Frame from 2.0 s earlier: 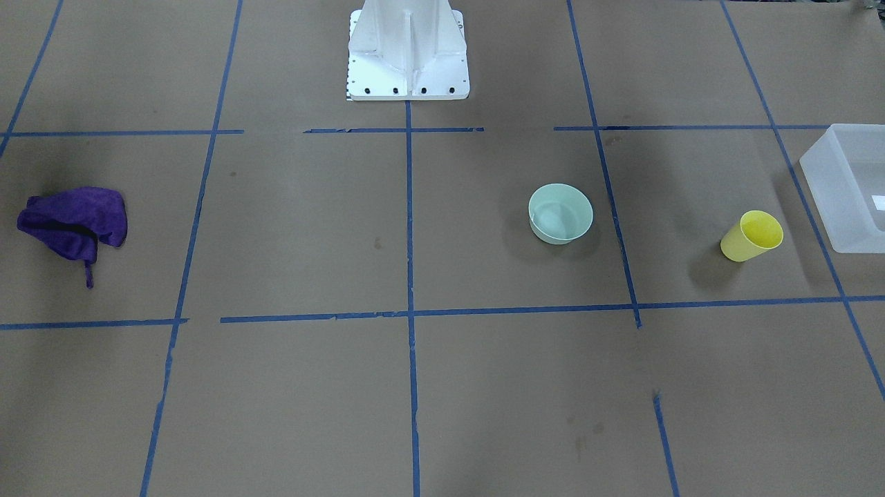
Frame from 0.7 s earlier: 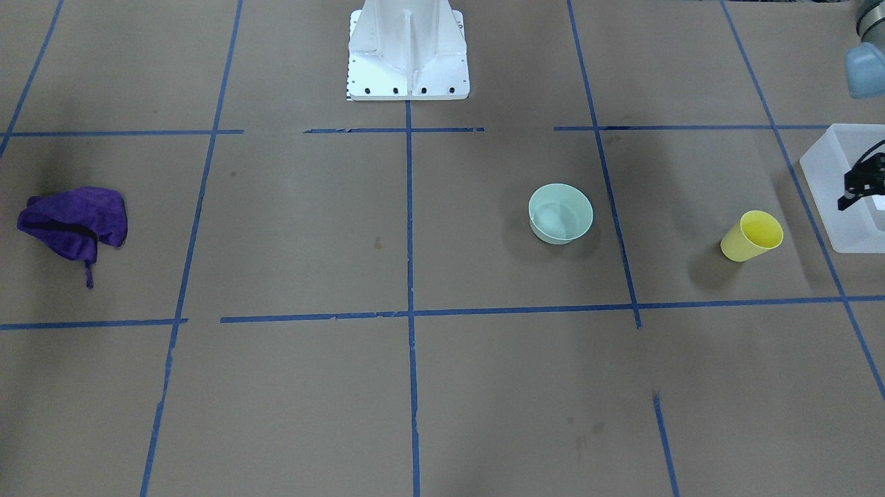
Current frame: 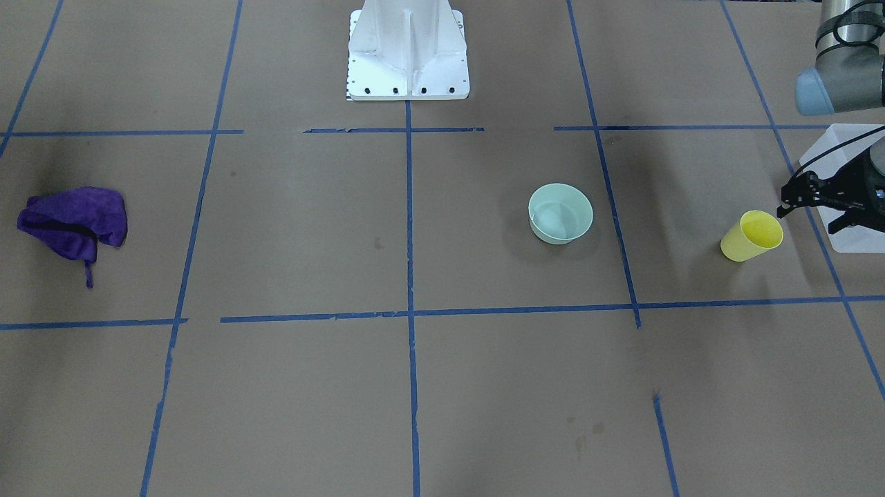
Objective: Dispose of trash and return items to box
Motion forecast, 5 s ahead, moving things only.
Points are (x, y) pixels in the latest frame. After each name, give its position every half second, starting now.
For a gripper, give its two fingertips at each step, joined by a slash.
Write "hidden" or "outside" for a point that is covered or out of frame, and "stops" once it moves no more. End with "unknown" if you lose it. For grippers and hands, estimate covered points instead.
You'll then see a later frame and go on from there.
yellow cup: (751, 236) (751, 236) (751, 236) (750, 234) (750, 232) hidden hidden hidden hidden hidden (874, 185)
robot's left gripper: (826, 230)/(779, 215) (813, 241)/(766, 227) (798, 247)/(753, 233) (760, 247)/(737, 241) (761, 239)/(759, 239) (850, 226)/(848, 225) outside outside outside outside outside/(884, 194)
robot's right gripper: outside outside outside outside outside (9, 243)/outside (35, 238)/outside (49, 213)/outside (53, 208)/(2, 205) (60, 209)/(9, 206) (60, 212)/(9, 208)

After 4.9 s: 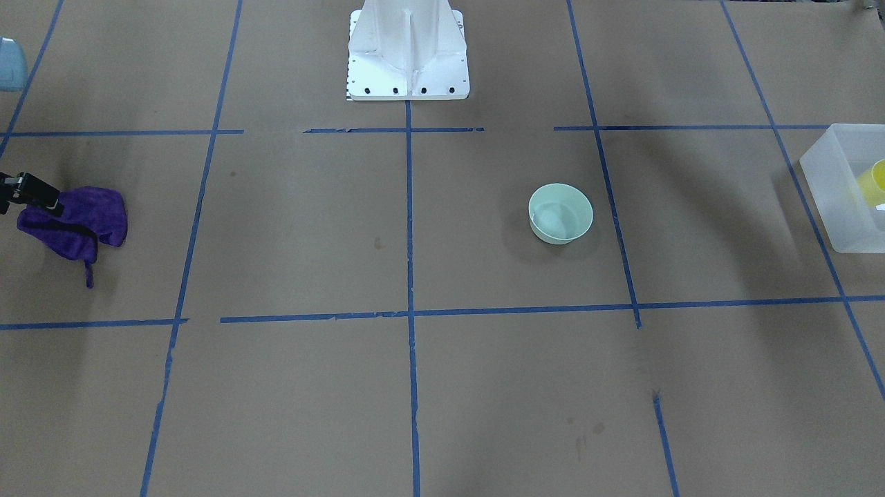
purple cloth: (76, 224) (76, 224) (75, 225) (71, 228) (29, 220) hidden hidden hidden hidden hidden hidden
robot's left gripper: outside outside/(872, 194) outside/(868, 196) (807, 204)/(769, 194) (686, 201)/(650, 195) (644, 202)/(605, 196) (619, 196)/(580, 191) (606, 203)/(565, 199) (602, 214)/(566, 212) (582, 212)/(577, 212) (605, 202)/(605, 202)
robot's right gripper: (61, 210)/(10, 207) (60, 217)/(9, 212) (56, 222)/(34, 220) (36, 219)/(35, 219) outside outside outside outside outside outside outside

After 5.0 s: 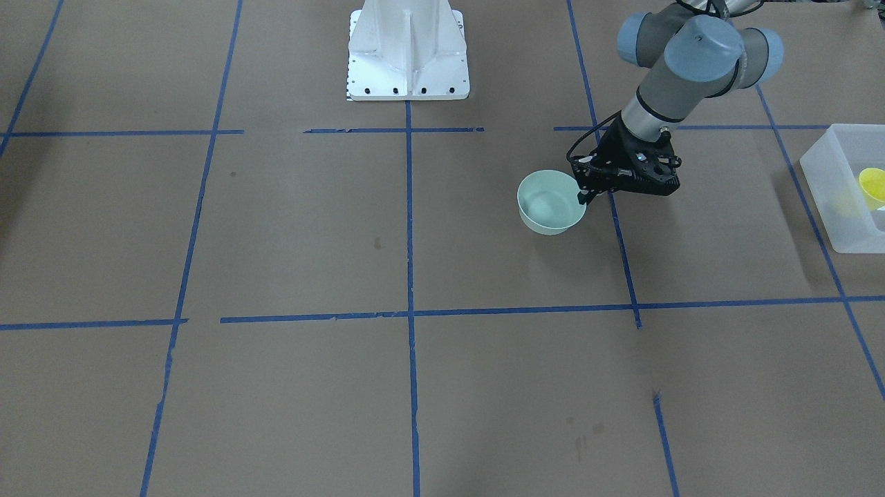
mint green bowl: (550, 202) (708, 200) hidden hidden hidden hidden hidden hidden hidden hidden hidden
robot's left gripper: (614, 203)/(613, 203) (774, 200)/(773, 200) outside outside outside outside outside outside/(843, 184) (878, 180)/(825, 170) outside/(839, 167) outside/(842, 166)

